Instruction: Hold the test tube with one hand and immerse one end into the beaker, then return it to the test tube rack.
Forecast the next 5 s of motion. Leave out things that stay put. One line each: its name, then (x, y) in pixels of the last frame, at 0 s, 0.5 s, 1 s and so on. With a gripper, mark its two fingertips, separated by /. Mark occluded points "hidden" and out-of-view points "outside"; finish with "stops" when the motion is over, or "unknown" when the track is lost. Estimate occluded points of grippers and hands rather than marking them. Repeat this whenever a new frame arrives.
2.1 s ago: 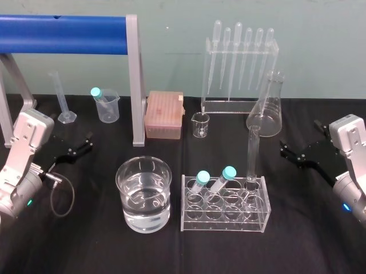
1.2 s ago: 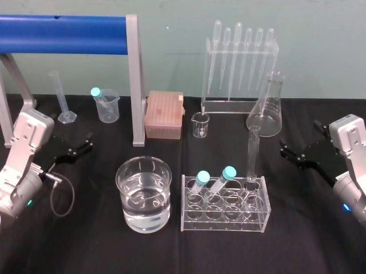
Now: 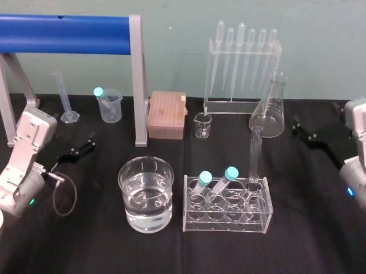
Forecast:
robot's right gripper: (292, 115)/(328, 103) (289, 77)/(330, 68) (268, 86)/(311, 74) (254, 117)/(294, 103) (236, 137)/(271, 122) (229, 140)/(263, 125) (227, 143)/(261, 129) (227, 143)/(261, 129) (232, 140)/(254, 131) (240, 138)/(249, 134) (240, 138)/(249, 134)

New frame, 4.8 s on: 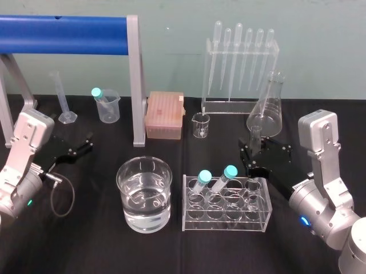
glass test tube: (253, 167) (250, 165) (251, 152) (251, 139) (252, 126) (253, 126) (253, 126) (253, 126) (253, 117) (253, 108) (229, 94)
robot's right gripper: (240, 138)/(249, 134) (236, 136)/(244, 133) (241, 117)/(249, 113) (249, 94)/(258, 91) (240, 96)/(249, 92) (241, 95)/(249, 92) (241, 95)/(250, 92) (241, 95)/(250, 92) (241, 95)/(250, 92) (242, 86)/(251, 83) (227, 55)/(234, 50)

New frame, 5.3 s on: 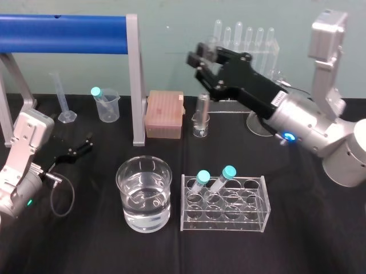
glass test tube: (206, 83) (167, 90) (145, 112) (140, 134) (138, 145) (137, 154) (140, 157) stops
robot's right gripper: (189, 54)/(196, 48) (145, 61)/(151, 53) (118, 84)/(124, 76) (115, 111)/(120, 104) (113, 122)/(118, 115) (111, 133)/(115, 126) (115, 139)/(119, 132) stops

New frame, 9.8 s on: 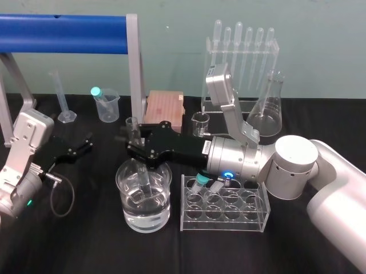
glass test tube: (140, 158) (138, 153) (153, 117) (215, 81) (252, 104) (260, 119) (267, 125) (276, 132) (272, 140) (261, 142) (254, 143)
robot's right gripper: (115, 139)/(119, 132) (113, 134)/(117, 126) (132, 92)/(136, 83) (196, 51)/(203, 44) (236, 73)/(244, 67) (243, 88)/(251, 83) (252, 93)/(260, 88) (266, 99)/(274, 94) (260, 110)/(268, 106) (248, 113)/(256, 109) (240, 114)/(247, 110)

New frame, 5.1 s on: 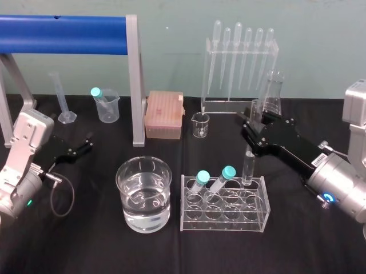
glass test tube: (252, 143) (249, 142) (250, 142) (253, 144) (266, 148) (266, 149) (260, 152) (257, 160) (257, 166) stops
robot's right gripper: (237, 113)/(245, 109) (235, 113)/(242, 108) (235, 113)/(243, 108) (236, 113)/(243, 109) (256, 121)/(264, 116) (249, 116)/(257, 112) (246, 124)/(253, 120) (240, 133)/(247, 128) (241, 138)/(247, 134) (239, 137)/(248, 132) (232, 141)/(253, 128)

